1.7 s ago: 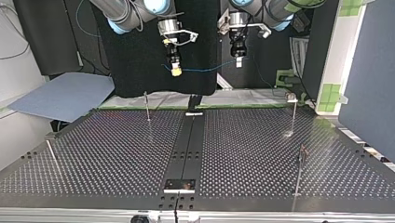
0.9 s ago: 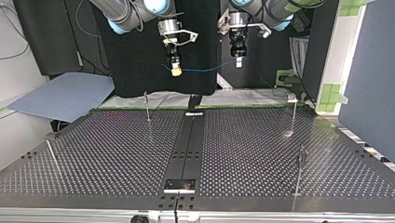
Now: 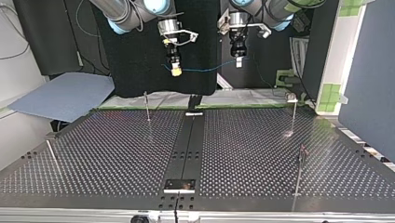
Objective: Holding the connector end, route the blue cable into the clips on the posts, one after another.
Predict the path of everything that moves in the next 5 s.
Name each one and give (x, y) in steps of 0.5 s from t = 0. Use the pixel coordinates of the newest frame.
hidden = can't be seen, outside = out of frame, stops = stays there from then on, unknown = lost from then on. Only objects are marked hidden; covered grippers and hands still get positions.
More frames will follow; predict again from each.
blue cable: (215, 68) (215, 68) (215, 68) (215, 66) (216, 62) (217, 61) (215, 60) (215, 66) (220, 75) (225, 83) (228, 89)
robot's left gripper: (238, 64) (238, 64) (238, 64) (238, 64) (239, 65) (242, 62) (244, 63) (244, 66) (251, 65) (256, 73) (262, 85)
robot's right gripper: (177, 71) (177, 71) (177, 71) (180, 67) (180, 60) (180, 60) (174, 60) (167, 69) (175, 84) (182, 92) (180, 96)

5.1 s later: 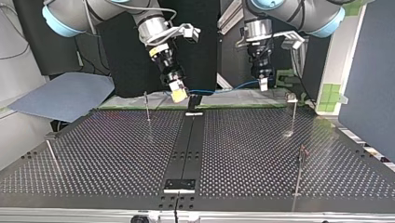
blue cable: (229, 90) (242, 98) (251, 105) (259, 113) (263, 120) (268, 125) (276, 129) (284, 133) (289, 138) (291, 142) (291, 144)
robot's left gripper: (263, 87) (268, 99) (286, 108) (295, 116) (303, 123) (304, 127) (312, 134) (325, 138) (340, 146) (338, 156) (334, 159)
robot's right gripper: (181, 96) (198, 97) (210, 103) (215, 112) (220, 123) (226, 137) (236, 134) (242, 135) (247, 139) stops

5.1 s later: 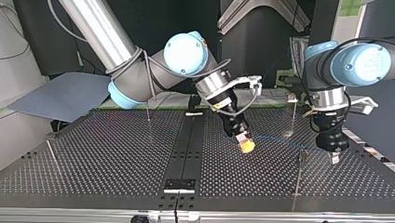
blue cable: (290, 144) (290, 144) (288, 144) (289, 141) (289, 149) (287, 157) (287, 158) (286, 159) (283, 159) (280, 159) (279, 159)
robot's left gripper: (334, 160) (335, 161) (329, 162) (333, 171) (330, 174) (331, 175) (337, 178) (336, 179) (336, 181) (330, 182) (327, 182)
robot's right gripper: (247, 142) (246, 144) (243, 145) (241, 147) (245, 150) (237, 156) (232, 159) (231, 160) (227, 162) (221, 166) (220, 166)

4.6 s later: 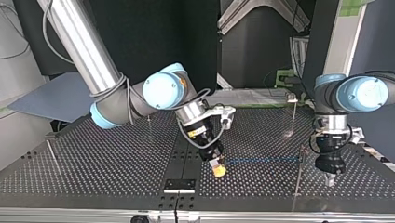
robot's left gripper: (329, 182) (326, 182) (331, 178) (332, 175) (321, 165) (318, 146) (318, 135) (314, 131) (309, 134) stops

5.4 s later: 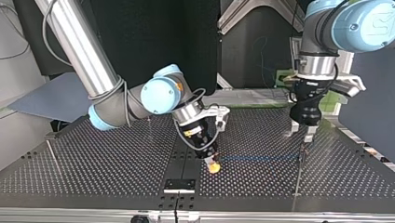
blue cable: (282, 158) (281, 158) (281, 158) (281, 158) (280, 157) (280, 157) (278, 157) (275, 158) (274, 157) (274, 154) (274, 152)
robot's left gripper: (300, 133) (285, 131) (283, 138) (280, 144) (277, 146) (270, 150) (246, 152) (254, 150) (262, 153) (273, 156) (271, 158)
robot's right gripper: (215, 162) (213, 163) (211, 164) (211, 164) (209, 164) (210, 164) (205, 165) (196, 167) (198, 166) (198, 162) (196, 153)

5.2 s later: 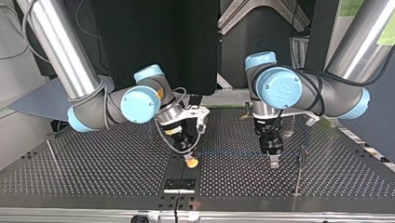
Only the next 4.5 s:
blue cable: (273, 153) (272, 154) (273, 153) (274, 156) (274, 157) (273, 153) (274, 149) (275, 146) (277, 145) (279, 145)
robot's left gripper: (272, 159) (270, 159) (270, 159) (274, 167) (270, 167) (253, 155) (239, 141) (230, 124) (220, 117) (212, 109)
robot's right gripper: (193, 157) (191, 159) (193, 154) (193, 154) (193, 154) (189, 149) (185, 139) (181, 131) (180, 116) (174, 109)

